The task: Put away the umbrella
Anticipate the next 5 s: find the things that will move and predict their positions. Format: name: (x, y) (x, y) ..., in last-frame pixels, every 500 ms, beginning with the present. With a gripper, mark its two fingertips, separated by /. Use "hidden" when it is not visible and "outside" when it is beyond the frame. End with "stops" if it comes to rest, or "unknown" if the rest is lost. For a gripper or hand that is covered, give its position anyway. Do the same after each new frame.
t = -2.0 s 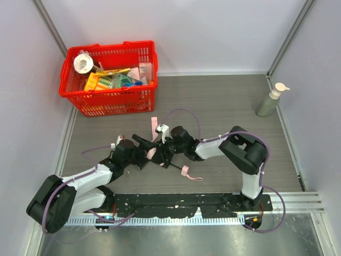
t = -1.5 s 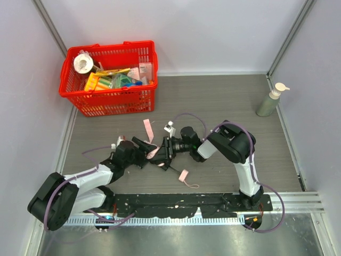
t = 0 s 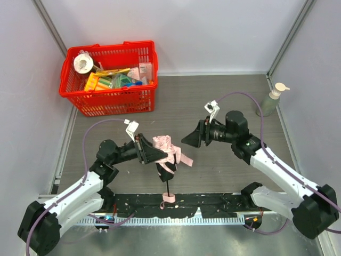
pink and black folding umbrella: (167, 161) (181, 137) (203, 121) (178, 155) (173, 157) (173, 156) (173, 155) (178, 153) (187, 142) (188, 133) (188, 129)
robot's left gripper: (166, 151)/(166, 153) (177, 128)/(180, 125) (201, 106)/(204, 103) (171, 149)/(173, 146) (167, 151)/(168, 146) (165, 152)/(165, 147) (161, 154)/(163, 144) (145, 144)/(150, 138) (152, 146)/(163, 143) (168, 134)/(175, 133) (178, 142)/(179, 142)
robot's right gripper: (182, 141)/(188, 136) (193, 126)/(205, 124) (204, 120)/(219, 119) (182, 147)/(194, 138) (169, 164)/(177, 150) (167, 157)/(174, 145) (166, 152)/(169, 147) (174, 151)/(178, 147) (185, 142)/(190, 138) (187, 132)/(191, 129) (187, 131)/(191, 127)

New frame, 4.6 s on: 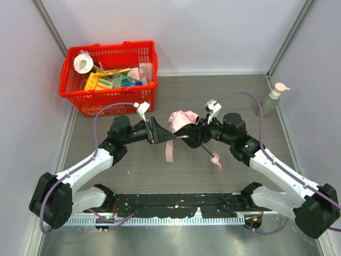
pink and black folding umbrella: (188, 131) (188, 129) (192, 126) (194, 126) (196, 113) (214, 92) (208, 108) (192, 137) (181, 148) (172, 149) (169, 149)
robot's left gripper: (172, 136)/(176, 136) (178, 144)/(179, 144) (177, 151)/(177, 151) (179, 138)/(179, 138) (167, 135)/(174, 134) (146, 130)/(159, 130) (142, 140)/(153, 140) (140, 145)/(150, 144) (137, 151)/(148, 144) (146, 154)/(155, 144) (151, 153)/(159, 142)
robot's right gripper: (187, 132)/(191, 129) (186, 128)/(191, 125) (190, 125)/(194, 123) (191, 129)/(193, 128) (195, 110)/(199, 109) (211, 94)/(217, 93) (227, 83)/(233, 78) (190, 136)/(192, 130) (177, 149)/(180, 143) (167, 152)/(170, 146) (163, 152)/(165, 146)

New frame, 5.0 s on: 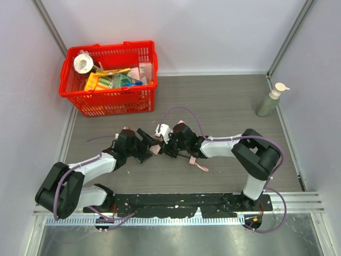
robot's left gripper: (151, 153)/(159, 141) (152, 150)/(157, 138) (156, 145)/(157, 144) (157, 146)/(158, 144) (157, 147)/(158, 144) (157, 147)/(158, 144) (149, 152)/(156, 141) (142, 154)/(152, 142) (141, 156)/(150, 143) (146, 152)/(152, 140) (146, 147)/(152, 135)
robot's right gripper: (163, 152)/(165, 146) (162, 152)/(164, 147) (164, 151)/(166, 146) (173, 157)/(181, 146) (158, 149)/(166, 136) (160, 150)/(165, 143) (159, 146)/(159, 145) (156, 148)/(156, 147) (157, 146)/(157, 145) (157, 145)/(157, 144) (157, 143)/(158, 143)

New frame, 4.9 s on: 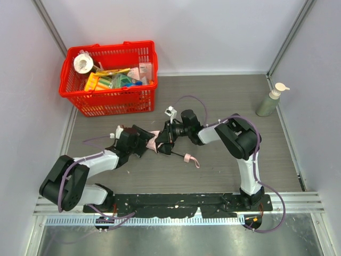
pink and black folding umbrella: (164, 145) (165, 144) (166, 144) (168, 145) (169, 146) (169, 147) (169, 147) (169, 147) (169, 146) (169, 144) (171, 143)
robot's left gripper: (146, 148)/(152, 136) (146, 146)/(154, 135) (149, 141)/(153, 136) (153, 141)/(157, 136) (153, 143)/(157, 139) (153, 145)/(156, 140) (154, 146)/(157, 141) (154, 146)/(157, 141) (151, 145)/(154, 140) (143, 148)/(151, 135) (151, 147)/(158, 134)
robot's right gripper: (157, 143)/(158, 143) (158, 143)/(159, 143) (159, 140)/(160, 139) (164, 140)/(170, 138) (157, 148)/(164, 141) (157, 150)/(162, 142) (159, 150)/(165, 142) (160, 147)/(166, 140) (161, 146)/(167, 139) (162, 145)/(168, 139) (163, 144)/(168, 139)

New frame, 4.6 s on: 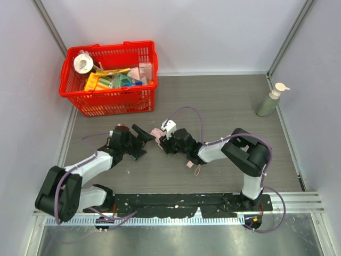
pink and black folding umbrella: (169, 143) (172, 142) (171, 146) (172, 151) (172, 152) (171, 150) (168, 146) (165, 143) (164, 141) (164, 137) (166, 125)
robot's left gripper: (146, 150)/(154, 137) (152, 147)/(159, 134) (153, 149)/(161, 138) (160, 149)/(165, 137) (160, 150)/(164, 139) (163, 146)/(166, 135) (162, 142)/(165, 131) (161, 130)/(161, 121) (160, 124)/(160, 121) (157, 118)/(157, 116) (157, 107)/(156, 105)
robot's right gripper: (162, 145)/(168, 139) (163, 144)/(168, 139) (163, 147)/(167, 146) (164, 149)/(167, 150) (165, 149)/(168, 152) (166, 144)/(168, 148) (163, 141)/(164, 145) (159, 136)/(159, 139) (159, 136)/(159, 139) (156, 132)/(161, 132) (165, 121)/(175, 122)

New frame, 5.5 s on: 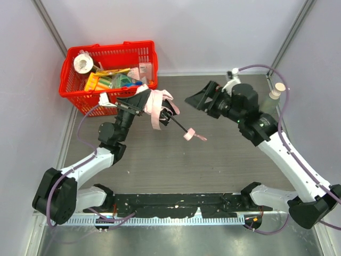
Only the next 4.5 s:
pink and black folding umbrella: (161, 108) (158, 92) (159, 92) (158, 92) (158, 93) (160, 98) (164, 115) (165, 122) (169, 127) (174, 135)
robot's left gripper: (149, 91)/(148, 89) (144, 74)/(142, 74) (149, 74)/(146, 73) (149, 74)/(146, 73) (148, 74)/(145, 73) (152, 77)/(149, 76) (153, 100)/(149, 97) (153, 114)/(151, 112) (159, 117)/(159, 116) (165, 123)/(167, 121)
robot's right gripper: (188, 99)/(200, 106) (187, 113)/(191, 128) (166, 109)/(163, 126) (161, 112)/(158, 126) (154, 112)/(152, 121) (147, 113)/(147, 113) (157, 104)/(157, 104) (166, 110)/(166, 110) (171, 108)/(171, 108) (175, 117)/(175, 117)

